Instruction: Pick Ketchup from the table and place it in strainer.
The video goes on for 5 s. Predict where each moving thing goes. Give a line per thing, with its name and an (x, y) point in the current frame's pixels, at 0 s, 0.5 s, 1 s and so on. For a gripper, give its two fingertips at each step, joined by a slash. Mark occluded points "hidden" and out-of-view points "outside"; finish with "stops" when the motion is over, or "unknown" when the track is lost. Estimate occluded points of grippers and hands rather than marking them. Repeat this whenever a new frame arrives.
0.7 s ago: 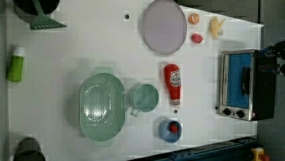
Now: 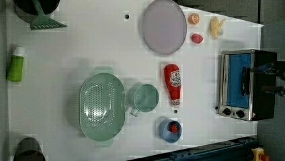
red ketchup bottle: (173, 84) (173, 84) (173, 84) (173, 84) (173, 83) (176, 81) (196, 82) (185, 88) (170, 94) (132, 102) (107, 106)
black robot gripper: (251, 70)/(261, 89) (224, 74)/(233, 87) (198, 79)/(205, 86) (173, 84)/(180, 85) (168, 87)/(175, 87) (174, 84)/(179, 85) (193, 84)/(198, 85) (180, 90)/(186, 91) (164, 97)/(170, 98) (125, 103)/(131, 105) (100, 106)/(106, 108)

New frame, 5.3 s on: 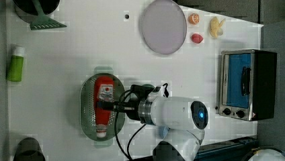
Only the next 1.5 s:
black robot gripper: (97, 104)/(103, 106) (113, 93)/(118, 94) (170, 70)/(178, 76) (218, 68)/(232, 86)

